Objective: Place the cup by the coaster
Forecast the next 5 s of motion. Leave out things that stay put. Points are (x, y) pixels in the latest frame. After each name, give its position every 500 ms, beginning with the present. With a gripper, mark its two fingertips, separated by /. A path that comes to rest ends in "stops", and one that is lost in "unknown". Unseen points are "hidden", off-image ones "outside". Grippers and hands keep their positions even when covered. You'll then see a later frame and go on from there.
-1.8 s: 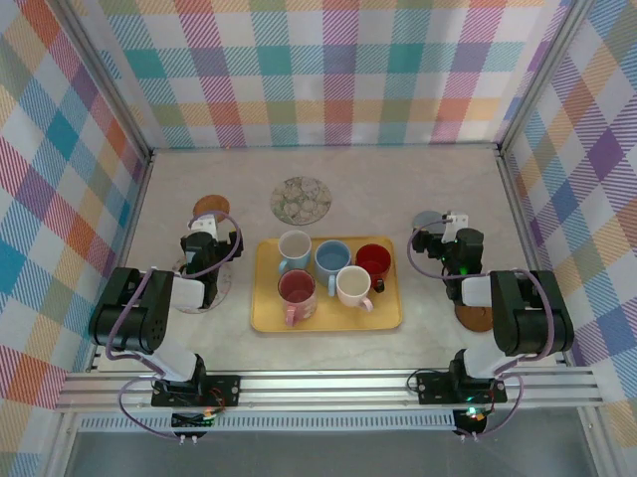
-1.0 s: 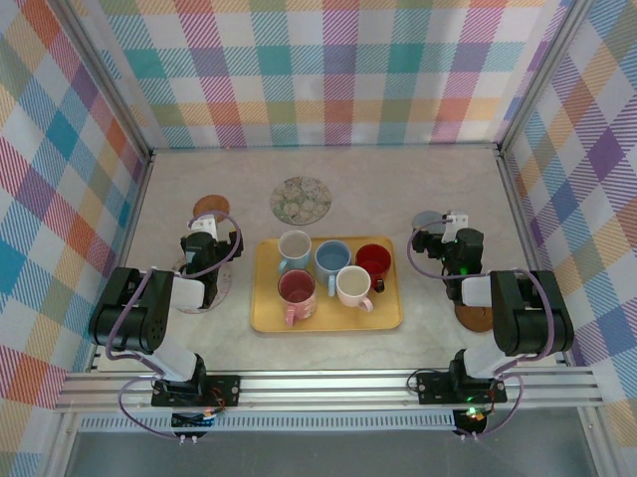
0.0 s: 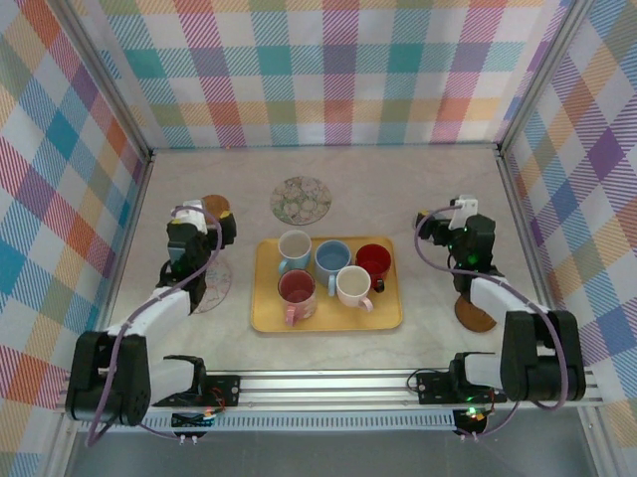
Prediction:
green patterned coaster: (301, 201) (301, 201) (301, 201) (301, 201) (301, 201) (301, 201) (301, 201) (300, 200) (300, 200) (310, 198) (323, 197)
robot's left gripper: (188, 218)/(225, 214) (194, 190)/(230, 185) (233, 205)/(266, 201) (259, 205)/(281, 200) (274, 211)/(282, 209) (275, 214)/(283, 212) (275, 214)/(284, 213) (275, 214)/(285, 213) (276, 215)/(286, 213) (278, 215)/(291, 213) (290, 217)/(306, 215)
robot's right gripper: (425, 212)/(459, 212) (421, 181)/(454, 183) (381, 175)/(407, 177) (347, 189)/(372, 192) (331, 193)/(352, 196) (321, 201)/(340, 203) (318, 205)/(337, 207) (314, 206)/(328, 208) (315, 208)/(319, 209) (318, 207)/(319, 207) (339, 197)/(340, 197)

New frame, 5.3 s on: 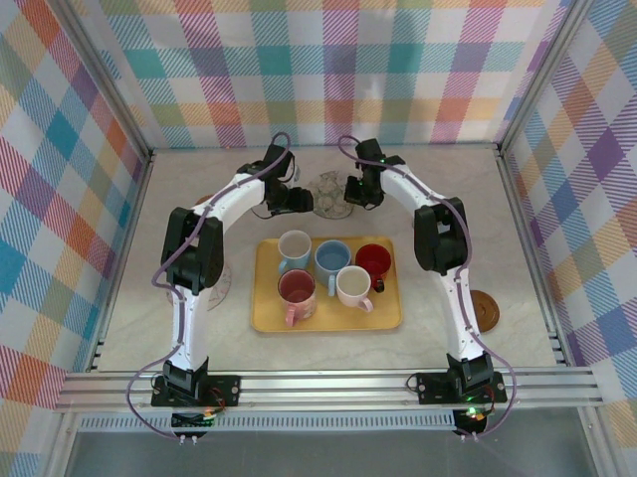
robot's left gripper: (290, 210)/(308, 208) (288, 209)/(310, 207) (286, 204)/(309, 202) (283, 206)/(307, 205) (283, 198)/(307, 198) (282, 198)/(307, 198) (268, 180)/(299, 182) (228, 170)/(265, 168) (206, 188)/(217, 184) (208, 198)/(208, 198) (207, 209)/(208, 209)
robot's right gripper: (351, 202)/(351, 202) (353, 202)/(356, 203) (353, 202)/(356, 202) (353, 205)/(353, 205) (353, 208)/(354, 209) (349, 206)/(362, 212) (351, 195)/(373, 201) (353, 207)/(382, 206) (330, 230)/(357, 222) (319, 231)/(342, 219) (316, 234)/(338, 220)

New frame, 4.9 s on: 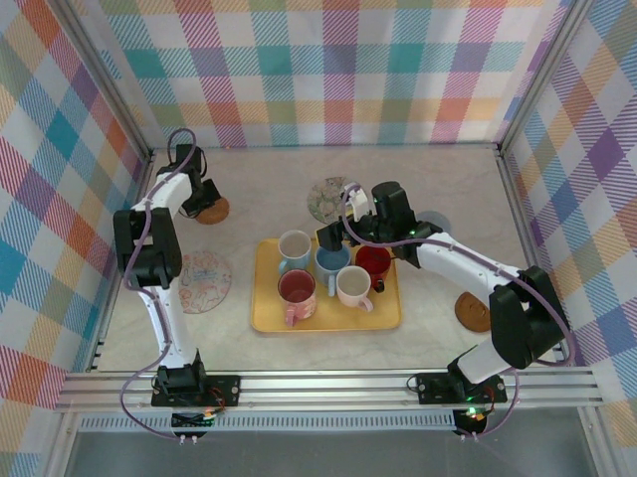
small cork coaster: (211, 210) (213, 208) (236, 210) (258, 212) (273, 211) (277, 207) stops
robot's left gripper: (206, 205)/(207, 205) (213, 208)/(213, 208) (228, 210)/(229, 210) (260, 216)/(260, 216) (276, 211)/(276, 211) (279, 207)/(279, 207) (279, 207)/(279, 207) (279, 206)/(281, 206) (278, 201)/(282, 200) (261, 177)/(271, 174) (230, 195)/(257, 190)
robot's right gripper: (316, 234)/(339, 220) (314, 233)/(337, 219) (316, 236)/(339, 221) (317, 236)/(341, 221) (318, 235)/(342, 220) (319, 236)/(343, 221) (319, 238)/(343, 222) (319, 238)/(343, 222) (319, 239)/(343, 223) (317, 232)/(340, 213) (307, 245)/(325, 219)

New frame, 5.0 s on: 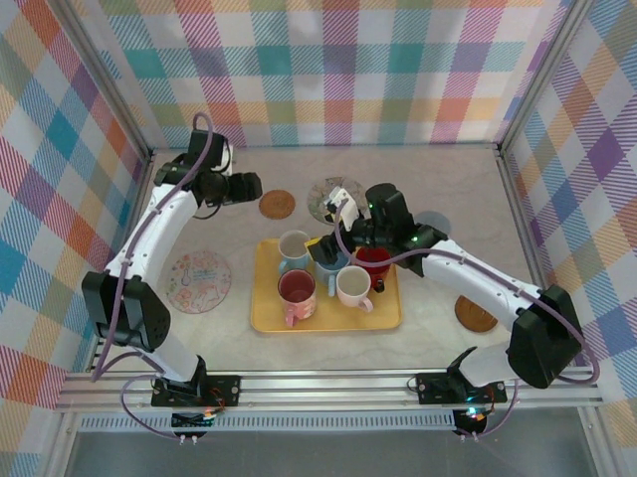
pink floral coaster: (198, 281) (198, 281) (198, 281) (198, 281) (198, 281) (197, 281) (200, 276) (204, 266) (213, 241) (219, 223) (221, 213)
robot's left gripper: (230, 196)/(257, 191) (211, 249)/(247, 241) (208, 273)/(238, 264) (209, 284)/(236, 276) (213, 286)/(234, 279) (218, 282)/(227, 279) (219, 281)/(219, 281) (225, 256)/(225, 256) (233, 232)/(234, 232) (236, 212)/(236, 212) (236, 201)/(237, 201)
robot's right gripper: (306, 246)/(325, 220) (296, 290)/(308, 259) (291, 295)/(301, 261) (290, 291)/(300, 256) (291, 290)/(301, 254) (293, 290)/(303, 254) (294, 290)/(305, 254) (295, 289)/(306, 252) (293, 287)/(305, 251) (284, 275)/(298, 241) (284, 271)/(298, 237)

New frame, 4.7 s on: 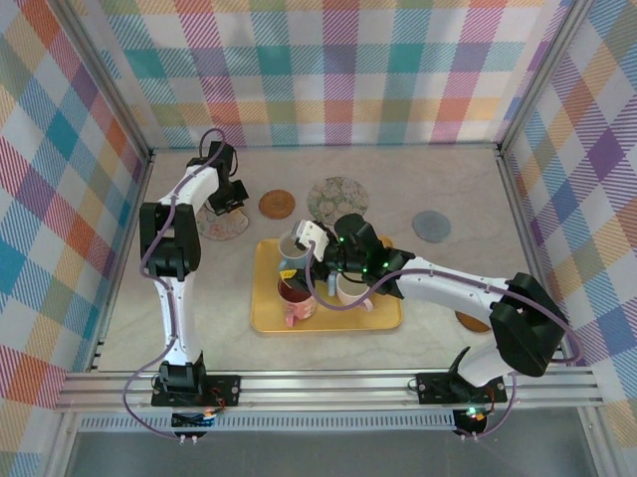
robot's left gripper: (236, 208)/(236, 208) (237, 202)/(237, 202) (235, 202)/(235, 202) (233, 202)/(235, 201) (228, 203)/(239, 197) (228, 202)/(244, 191) (228, 186)/(251, 173) (238, 173)/(269, 170) (251, 194)/(279, 202) (272, 207)/(296, 224) (289, 219)/(309, 243)
robot's right gripper: (283, 272)/(297, 238) (284, 270)/(299, 236) (285, 270)/(300, 236) (286, 270)/(300, 237) (286, 270)/(301, 237) (287, 266)/(303, 234) (292, 255)/(311, 224) (316, 230)/(341, 202) (362, 212)/(388, 200) (408, 206)/(422, 206) (427, 215)/(428, 215)

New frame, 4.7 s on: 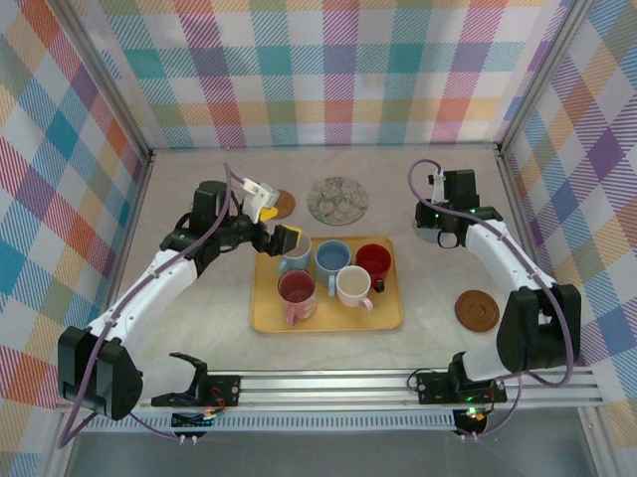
blue-grey coaster: (431, 226) (431, 226) (431, 226) (429, 223) (417, 216) (407, 211) (399, 208) stops
robot's left gripper: (279, 213)/(301, 233) (293, 221)/(312, 245) (301, 224)/(320, 248) (305, 221)/(324, 244) (303, 217)/(324, 239) (300, 218)/(322, 240) (298, 218)/(321, 240) (298, 218)/(320, 240) (296, 218)/(319, 241) (296, 214)/(319, 238) (303, 212)/(324, 238)
robot's right gripper: (420, 211)/(424, 211) (431, 216)/(431, 216) (434, 223)/(435, 224) (432, 223)/(433, 223) (419, 214)/(420, 214) (403, 210)/(404, 210) (398, 206)/(399, 206) (397, 206)/(398, 206) (395, 203)/(401, 205) (391, 181)/(416, 190) (406, 185)/(439, 194)

